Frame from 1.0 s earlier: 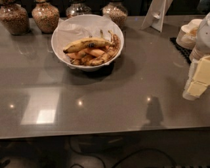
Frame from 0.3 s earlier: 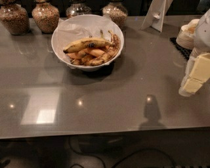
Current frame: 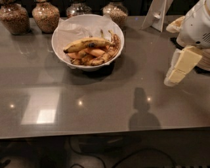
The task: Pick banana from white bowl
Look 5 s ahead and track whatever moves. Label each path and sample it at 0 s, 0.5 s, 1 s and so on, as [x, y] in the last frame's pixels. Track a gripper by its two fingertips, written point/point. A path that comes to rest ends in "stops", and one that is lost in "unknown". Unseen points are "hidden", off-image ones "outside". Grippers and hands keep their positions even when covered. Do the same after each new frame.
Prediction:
robot gripper: [168, 84]/[168, 29] [145, 68]/[146, 17] [125, 55]/[125, 6] [114, 53]/[113, 4] [107, 51]/[105, 5] [100, 48]/[97, 18] [95, 47]/[93, 31] [93, 50]/[91, 31] [91, 49]/[89, 31] [90, 48]/[88, 33] [91, 45]/[89, 32]

